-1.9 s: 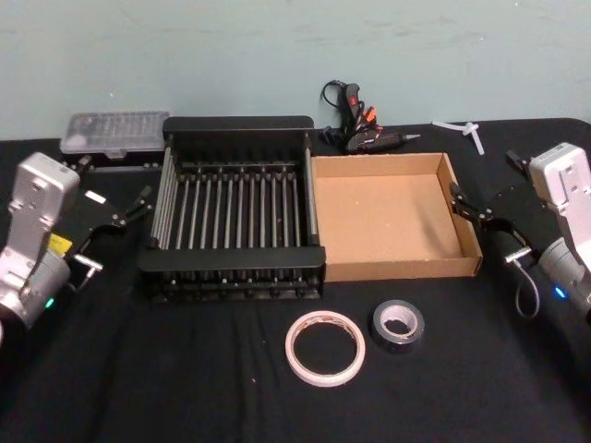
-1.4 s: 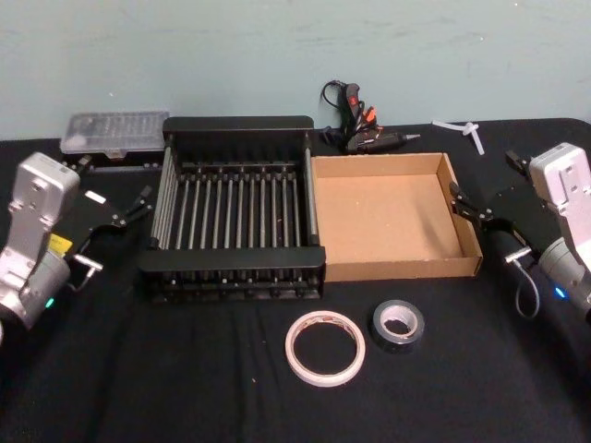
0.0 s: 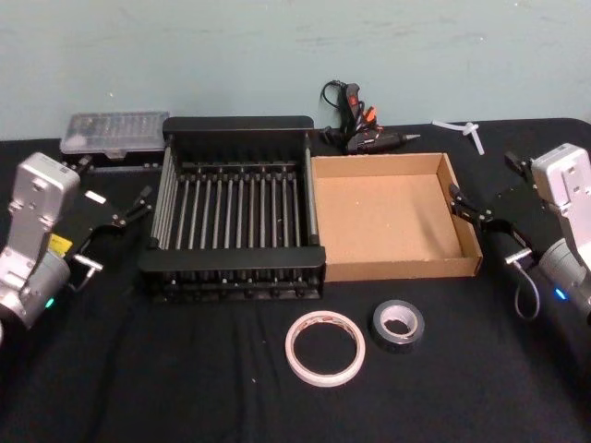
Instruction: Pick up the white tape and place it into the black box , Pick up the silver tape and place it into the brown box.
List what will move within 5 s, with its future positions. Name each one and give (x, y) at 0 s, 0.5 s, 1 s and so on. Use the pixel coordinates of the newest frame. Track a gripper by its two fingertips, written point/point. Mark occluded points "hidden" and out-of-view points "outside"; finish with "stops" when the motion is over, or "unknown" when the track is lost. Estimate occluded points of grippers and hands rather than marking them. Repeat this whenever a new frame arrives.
robot's right gripper: (450, 180)/(502, 153) (448, 196)/(500, 170) (437, 230)/(488, 204) (424, 271)/(473, 246) (412, 296)/(460, 268) (401, 308)/(448, 279) (398, 311)/(444, 282) (395, 310)/(441, 283) (395, 309)/(441, 282) (397, 308)/(438, 284) (407, 301)/(428, 289)

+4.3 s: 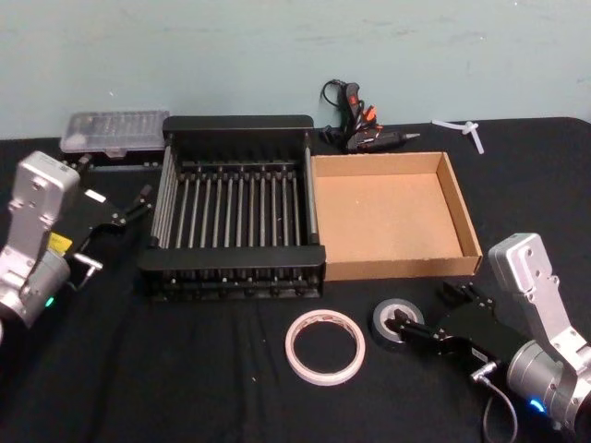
silver tape roll: (398, 327) (404, 325) (409, 323) (410, 321) (408, 296) (404, 252) (399, 212) (395, 190) (394, 195) (393, 200) (395, 206)
robot's right gripper: (395, 309)/(441, 282) (402, 304)/(431, 286) (415, 299)/(423, 294) (417, 297)/(423, 294) (417, 273)/(424, 268) (416, 226)/(423, 222) (410, 174)/(417, 171) (405, 161)/(412, 158) (401, 174)/(407, 171) (397, 173)/(410, 168) (385, 177)/(420, 162)

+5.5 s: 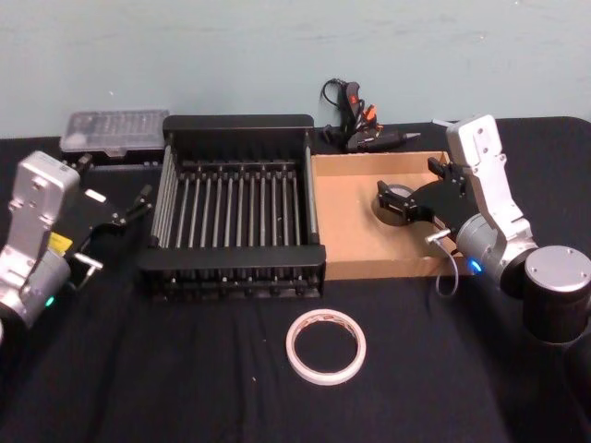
robot's right gripper: (379, 180)/(427, 160) (382, 177)/(429, 157) (381, 189)/(429, 164) (372, 235)/(417, 204) (357, 290)/(399, 253) (339, 323)/(378, 284) (327, 329)/(366, 290) stops

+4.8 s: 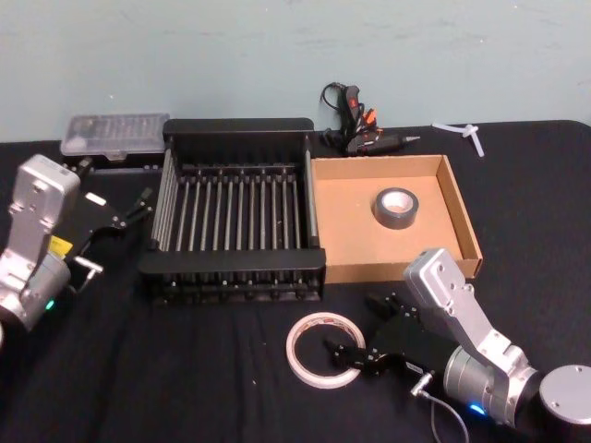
white tape roll: (325, 349) (327, 348) (328, 346) (328, 341) (326, 334) (325, 327) (315, 296) (302, 233) (275, 181) (248, 170) (238, 186)
robot's right gripper: (326, 333)/(365, 295) (329, 329)/(360, 298) (338, 320)/(353, 306) (346, 316)/(350, 312) (347, 312)/(351, 308) (339, 294)/(343, 290) (328, 266)/(332, 262) (320, 197)/(324, 192) (294, 136)/(299, 132) (259, 139)/(264, 136) (256, 157)/(260, 154)

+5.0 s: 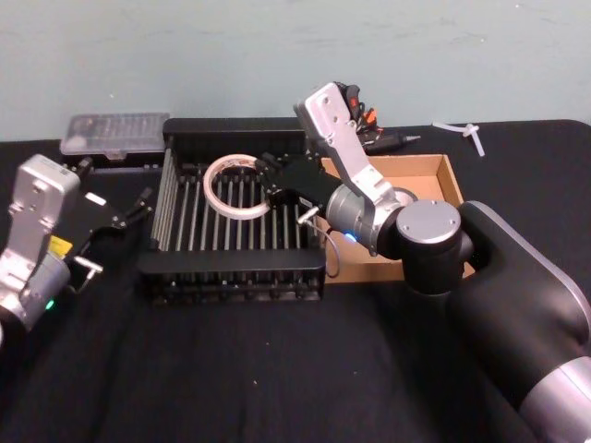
white tape roll: (238, 186) (248, 206) (258, 218) stops
robot's right gripper: (256, 157)/(260, 154) (256, 158)/(262, 154) (244, 163)/(269, 146) (235, 170)/(278, 141) (238, 165)/(282, 136) (272, 135)/(319, 107) (365, 135)/(416, 111) (411, 172)/(462, 152) (413, 184)/(463, 164) stops

